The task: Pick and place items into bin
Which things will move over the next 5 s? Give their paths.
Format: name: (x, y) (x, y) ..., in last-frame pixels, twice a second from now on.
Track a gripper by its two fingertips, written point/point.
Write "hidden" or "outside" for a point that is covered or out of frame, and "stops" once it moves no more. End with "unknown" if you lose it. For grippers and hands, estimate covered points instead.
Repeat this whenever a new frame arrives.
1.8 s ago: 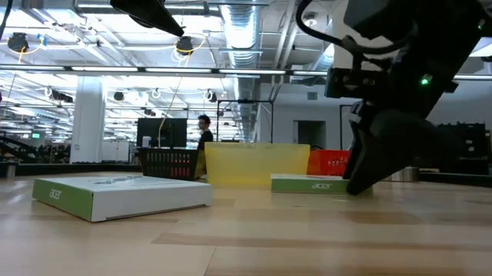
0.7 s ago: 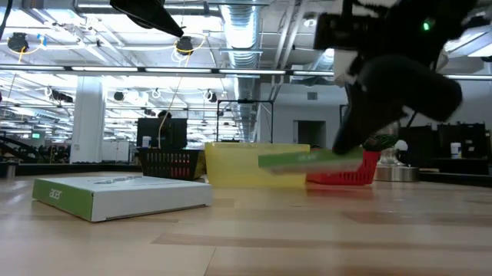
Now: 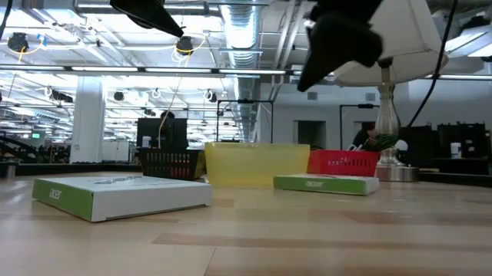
green and white Acer box: (325, 184) (325, 184) (325, 184) (325, 183) (320, 173) (315, 164) (310, 157) (297, 169) (292, 181) (292, 181) (285, 181)
robot's right gripper: (300, 90)/(300, 90) (293, 102)/(293, 102) (323, 130)/(324, 125) (350, 180)/(349, 166) (348, 212)/(349, 199) (310, 206)/(311, 206) (339, 136)/(339, 136) (289, 100)/(289, 100) (272, 96)/(272, 96) (262, 141)/(272, 138) (262, 209)/(277, 196)

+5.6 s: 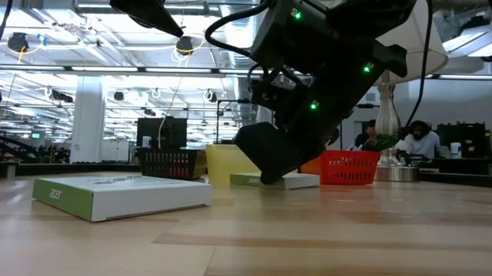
green and white Acer box: (274, 181) (282, 171) (290, 160) (298, 154) (302, 167) (307, 180) (308, 186) (308, 186) (318, 185) (334, 182) (339, 161)
robot's right gripper: (277, 204)/(279, 202) (288, 203)/(288, 203) (294, 171)/(294, 171) (288, 127)/(288, 127) (292, 124)/(292, 124) (307, 175)/(316, 152) (324, 211)/(319, 180) (344, 219)/(329, 188) (325, 212)/(323, 207) (324, 205)/(324, 205) (323, 160)/(323, 160)

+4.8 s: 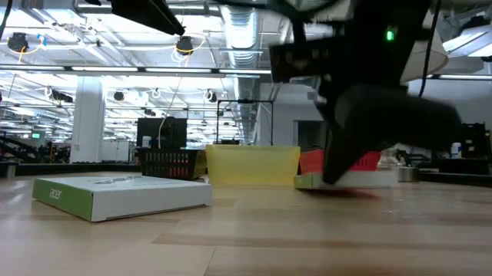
green and white Acer box: (345, 180) (331, 131) (281, 81) (263, 103) (258, 132) (258, 164) (258, 176) stops
robot's right gripper: (329, 181)/(329, 181) (314, 122)/(314, 122) (269, 75)/(269, 75) (249, 103)/(249, 103) (251, 120)/(250, 120) (254, 127)/(253, 119) (267, 121)/(258, 116) (250, 84)/(236, 81) (217, 134)/(192, 126) (208, 136)/(182, 127) (185, 127)/(169, 116)

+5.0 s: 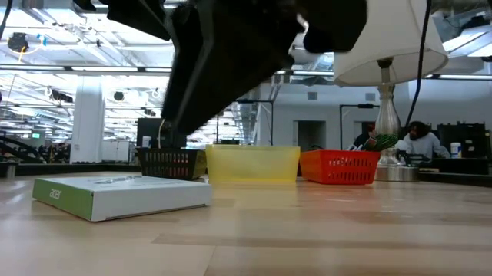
green and white Acer box: (122, 197) (108, 196) (113, 194) (155, 191) (222, 187) (231, 187) stops
robot's right gripper: (185, 127)/(169, 116) (159, 212)/(149, 183) (145, 251)/(145, 247) (222, 158)/(222, 158) (237, 90)/(237, 90) (261, 137)/(260, 135) (210, 124)/(216, 114) (191, 117)/(201, 112) (184, 125)/(200, 123) (187, 122)/(202, 118) (237, 185)/(242, 173)

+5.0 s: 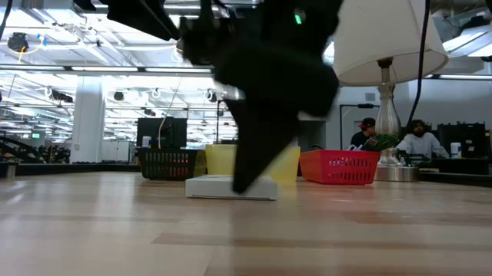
green and white Acer box: (231, 187) (227, 185) (250, 186) (272, 187) (275, 188) (275, 188) (274, 186) (295, 182) (309, 141) (292, 101) (264, 106)
robot's right gripper: (237, 185)/(242, 173) (246, 222)/(252, 209) (254, 211)/(254, 211) (280, 149)/(280, 149) (278, 131)/(278, 131) (260, 153)/(273, 145) (294, 228)/(302, 213) (298, 204)/(298, 204) (313, 120)/(313, 120) (292, 90)/(292, 90) (259, 102)/(259, 102)

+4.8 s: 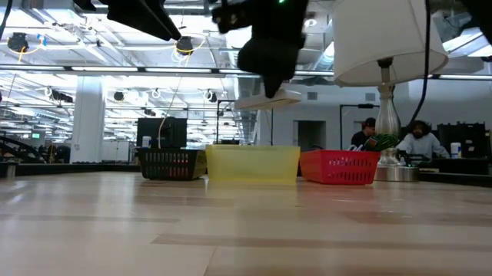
green and white Acer box: (268, 100) (258, 114) (262, 135) (266, 156) (269, 169) stops
robot's left gripper: (179, 38)/(170, 39) (179, 38)/(170, 39) (179, 38)/(171, 39) (178, 38)/(170, 39) (192, 23)/(188, 16) outside outside outside (51, 26)/outside (56, 29)/(11, 6) (55, 33)/(10, 9)
robot's right gripper: (271, 95)/(271, 95) (258, 112)/(258, 112) (252, 130)/(253, 127) (281, 127)/(282, 123) (222, 61)/(224, 67) outside outside outside outside outside outside

